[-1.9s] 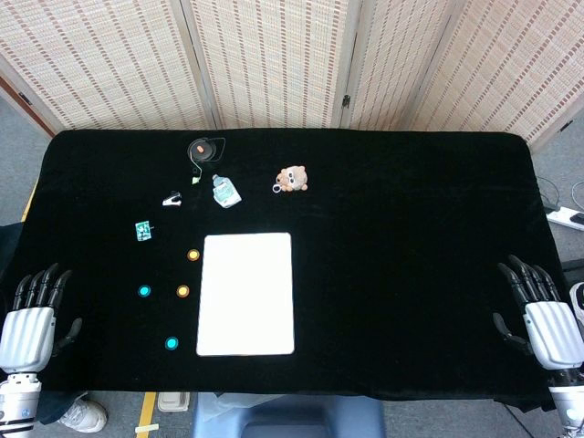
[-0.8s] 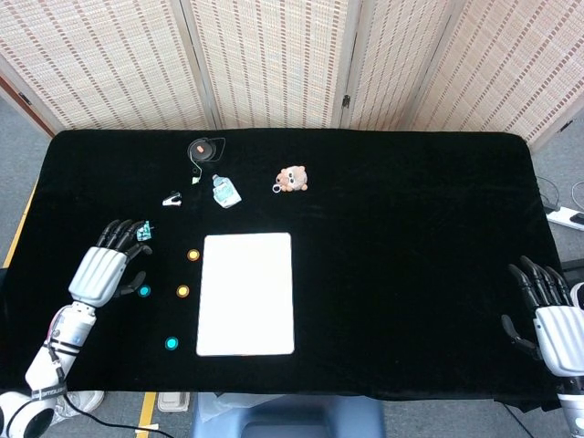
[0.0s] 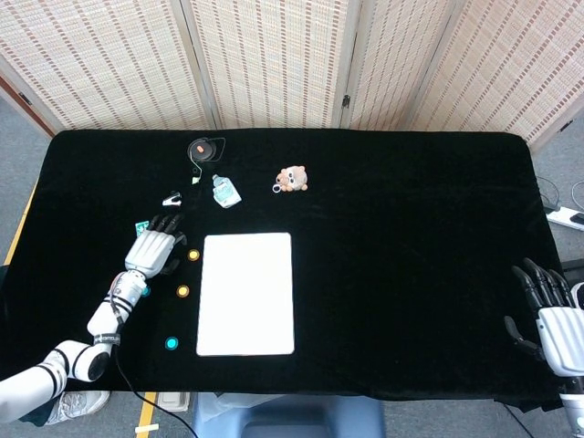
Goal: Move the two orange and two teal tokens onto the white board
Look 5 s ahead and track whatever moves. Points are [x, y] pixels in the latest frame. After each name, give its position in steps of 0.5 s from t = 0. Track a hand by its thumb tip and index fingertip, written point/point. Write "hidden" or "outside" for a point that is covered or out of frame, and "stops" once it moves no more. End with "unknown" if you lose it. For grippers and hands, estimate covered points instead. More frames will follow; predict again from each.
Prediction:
orange round token: [193, 255] [193, 255] [193, 255] [193, 255] [204, 259] [227, 267] stops
orange round token: [183, 291] [183, 291] [183, 291] [183, 291] [183, 291] hidden [183, 291] [183, 291] [183, 291] [184, 290] [194, 281]
left robot hand: [178, 261]/[185, 242] [187, 263]/[194, 246] [191, 264]/[198, 248] [192, 262]/[197, 248] [202, 267]/[209, 252] [222, 276]/[232, 255] [203, 290]/[214, 270] [188, 298]/[197, 281] [182, 300]/[189, 284] [181, 298]/[187, 283] [191, 288]/[198, 275]

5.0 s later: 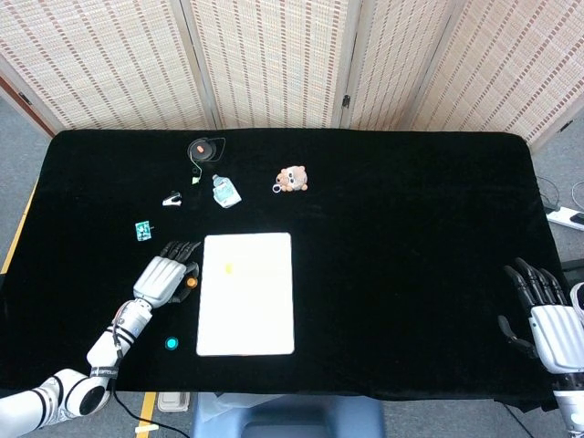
orange round token: [192, 282] [230, 269] [248, 268] stops
teal round token: hidden [144, 291] [144, 291] [144, 291] [144, 291] [144, 291] [144, 291] [144, 291] [146, 292] [162, 291] [200, 296]
left robot hand: [189, 289]/[195, 276] [227, 277]/[235, 263] [245, 276]/[254, 262] [249, 276]/[260, 256] [212, 274]/[220, 256] [171, 290]/[176, 272] [148, 299]/[152, 281] [143, 299]/[146, 283] [143, 298]/[146, 284] [158, 298]/[161, 284] [194, 302]/[201, 288]

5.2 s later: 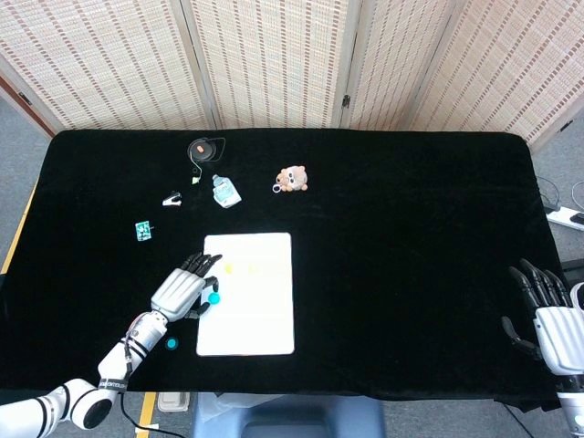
teal round token: [214, 298] [229, 299] [233, 300] [233, 300] [233, 300] [233, 300] [233, 300] [233, 300] [233, 300] hidden hidden
teal round token: [172, 343] [172, 343] [172, 343] [172, 343] [172, 343] [172, 343] [172, 343] [173, 341] [190, 325] [232, 304] [256, 301]
left robot hand: [208, 304]/[216, 290] [223, 305]/[232, 291] [216, 308]/[226, 293] [192, 322]/[201, 306] [172, 340]/[179, 325] [167, 349]/[174, 334] [168, 351]/[174, 336] [170, 348]/[176, 334] [185, 331]/[193, 316] [227, 311]/[237, 296] [251, 307]/[261, 294]
right robot hand: [505, 318]/[510, 268] [504, 318]/[509, 268] [504, 318]/[509, 268] [499, 318]/[503, 268] [493, 317]/[496, 267] [490, 317]/[493, 267] [490, 318]/[494, 267] [491, 317]/[494, 267] [495, 317]/[499, 267] [500, 318]/[504, 268] [502, 318]/[507, 268]

